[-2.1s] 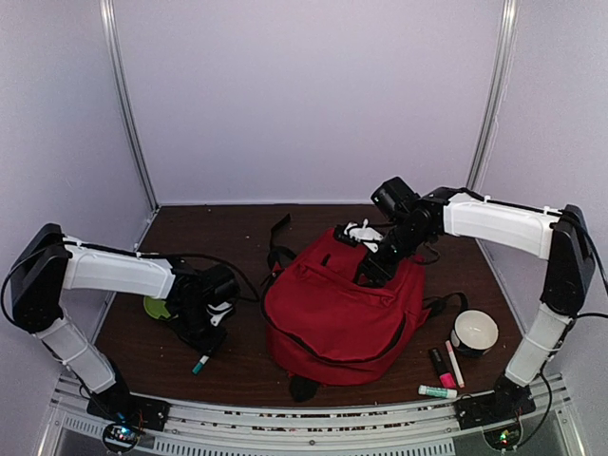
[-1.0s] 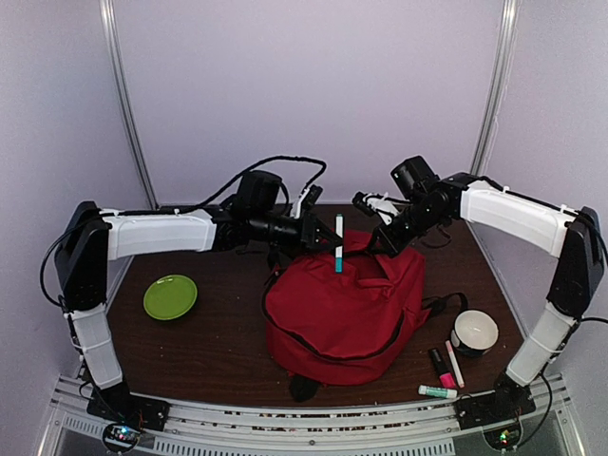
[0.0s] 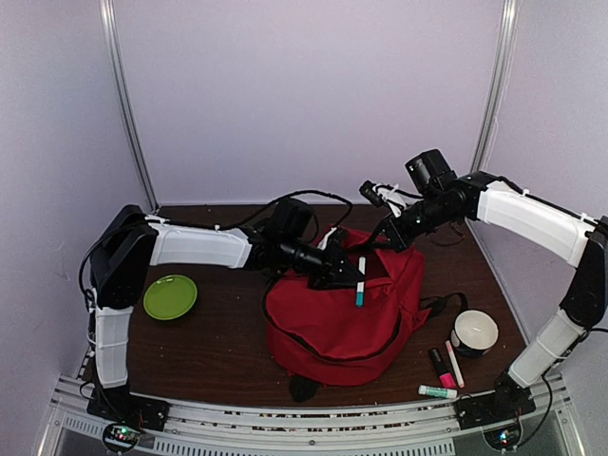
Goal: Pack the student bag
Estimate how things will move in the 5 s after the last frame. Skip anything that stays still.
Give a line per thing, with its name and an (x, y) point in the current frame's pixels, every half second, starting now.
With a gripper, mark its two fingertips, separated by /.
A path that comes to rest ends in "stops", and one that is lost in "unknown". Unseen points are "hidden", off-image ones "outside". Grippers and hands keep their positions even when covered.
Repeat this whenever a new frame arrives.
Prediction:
white marker with teal cap: (361, 281) (364, 258) (368, 257) (368, 267) (368, 268) (368, 268) (368, 268) hidden hidden hidden hidden
white and green glue stick: (437, 391) (437, 391) (437, 391) (437, 391) (437, 391) (432, 390) (416, 387) (383, 353) (348, 265) (346, 259) hidden
pink and black highlighter: (442, 368) (442, 368) (442, 368) (442, 368) (442, 368) hidden hidden (439, 354) stops
left gripper: (362, 282)/(365, 277) (364, 254)/(364, 249) (357, 248)/(356, 242) (329, 248)/(329, 243) (308, 256)/(308, 252) (299, 254)/(298, 249) (287, 254)/(287, 250) (280, 256)/(280, 252) (273, 259)/(273, 255) stops
right gripper: (367, 244)/(371, 247) (366, 243)/(370, 246) (367, 246)/(371, 249) (394, 286)/(402, 289) (447, 367)/(461, 366) (436, 390)/(443, 382) (413, 389)/(420, 380) (379, 359)/(386, 349) (348, 272)/(352, 262) (347, 267)/(352, 258) (349, 269)/(358, 263)

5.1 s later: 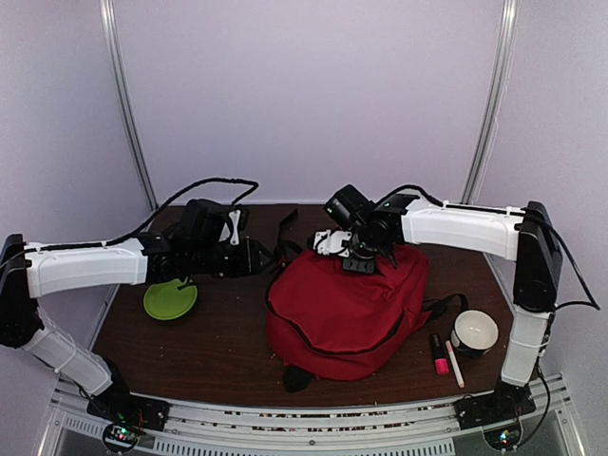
pink and black highlighter: (439, 354) (439, 354) (439, 354) (439, 354) (439, 354) hidden hidden hidden (409, 342) (383, 306) (360, 284)
right gripper: (350, 269)/(359, 264) (351, 262)/(365, 260) (380, 275)/(397, 276) (442, 339)/(459, 342) (438, 360)/(456, 367) (429, 362)/(445, 367) (414, 362)/(427, 359) (414, 366)/(424, 355) (408, 350)/(412, 337) (385, 313)/(386, 300) (362, 291)/(364, 278)

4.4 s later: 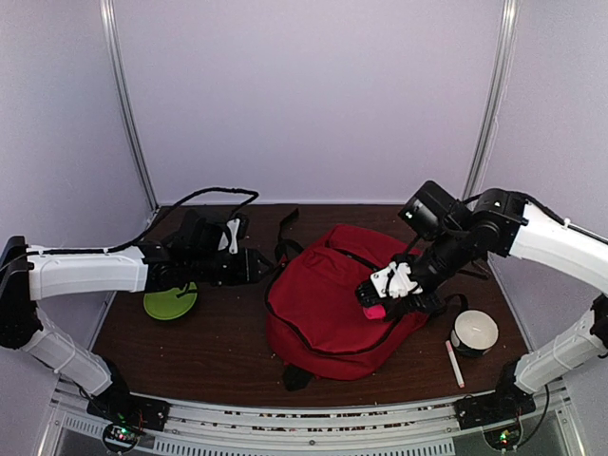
pink and black highlighter: (386, 309) (363, 287) (345, 269) hidden hidden hidden hidden hidden (367, 256) stops
left gripper: (275, 268)/(275, 264) (272, 270)/(272, 266) (271, 272)/(271, 268) (271, 273)/(271, 269) stops
right gripper: (389, 316)/(389, 303) (365, 294)/(367, 281) (347, 274)/(350, 263) (351, 266)/(357, 260) (355, 259)/(365, 257) (351, 252)/(377, 262) (349, 249)/(385, 265) (359, 253)/(384, 267) (432, 327)/(450, 333) (456, 363)/(476, 374) (456, 368)/(475, 378)

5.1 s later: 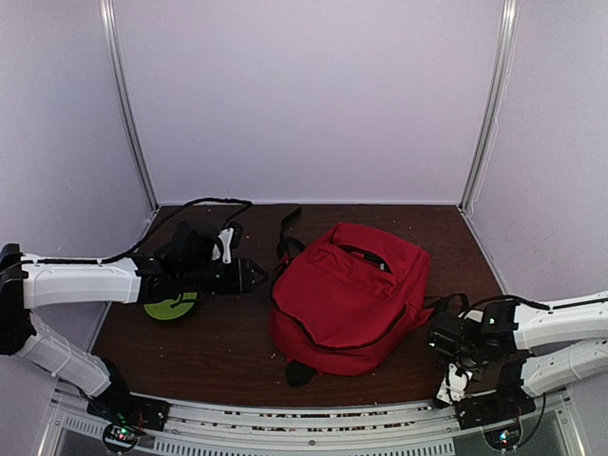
white marker with pale pink cap: hidden hidden (413, 360) (413, 360) hidden hidden (372, 308) (342, 260) hidden (354, 261) hidden
left gripper: (269, 277)/(269, 274) (262, 272)/(262, 268) (256, 267)/(256, 263) (253, 275)/(253, 271) (256, 278)/(256, 274) (259, 277)/(259, 274) (265, 277)/(265, 274) (267, 276)/(267, 272) stops
right gripper: (456, 369)/(474, 377) (428, 369)/(443, 369) (399, 369)/(412, 361) (392, 369)/(404, 358) (415, 368)/(420, 357) (404, 352)/(407, 343) (374, 313)/(377, 306) (344, 264)/(348, 257) (352, 262)/(356, 256) (357, 267)/(361, 260) (363, 268)/(370, 264)

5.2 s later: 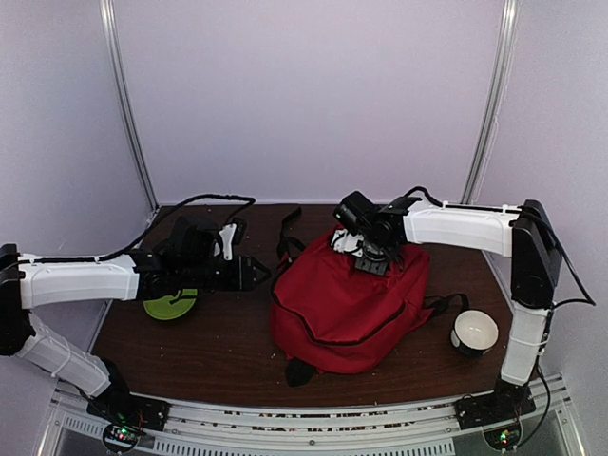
red backpack: (349, 298) (348, 299) (348, 299) (350, 303) (356, 323) (360, 336) stops
white marker with teal cap: hidden (382, 267) (382, 267) hidden hidden hidden hidden hidden hidden (400, 311) hidden
left gripper: (272, 276)/(272, 272) (274, 280)/(274, 276) (281, 291)/(282, 287) (291, 308)/(293, 303) (293, 331)/(296, 325) (305, 312)/(307, 307) (318, 304)/(321, 300) (329, 309)/(332, 305) (328, 310)/(331, 305) (327, 310)/(330, 305) (323, 309)/(326, 304)
right gripper: (362, 268)/(371, 266) (355, 249)/(373, 256) (343, 252)/(354, 257) (338, 264)/(344, 266) (347, 296)/(353, 298) (360, 317)/(367, 319) (360, 320)/(368, 322) (355, 318)/(363, 320) (344, 317)/(350, 319) (335, 312)/(340, 316) (334, 301)/(339, 305)

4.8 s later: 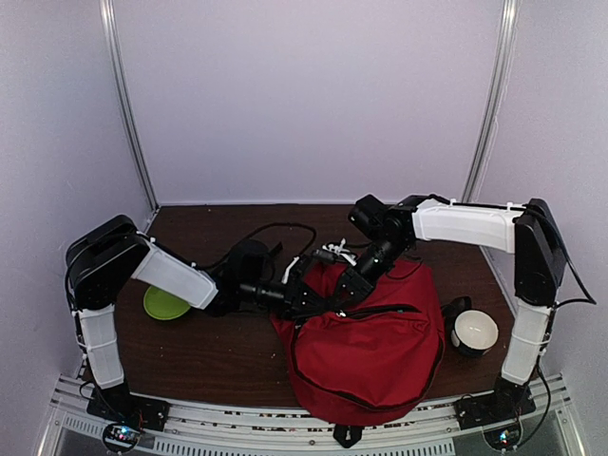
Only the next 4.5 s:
left gripper: (327, 310)/(330, 305) (320, 308)/(323, 303) (315, 305)/(318, 300) (316, 302)/(319, 298) (318, 300)/(320, 295) (316, 299)/(318, 294) (316, 298)/(318, 294) (315, 298)/(317, 294) (312, 298)/(314, 294) (305, 299)/(308, 294)
right gripper: (333, 307)/(339, 311) (335, 294)/(340, 298) (341, 283)/(345, 287) (362, 276)/(365, 279) (382, 268)/(385, 271) (396, 272)/(398, 276) (370, 281)/(373, 285) (358, 288)/(362, 291) (373, 293)/(377, 296) (401, 304)/(405, 307)

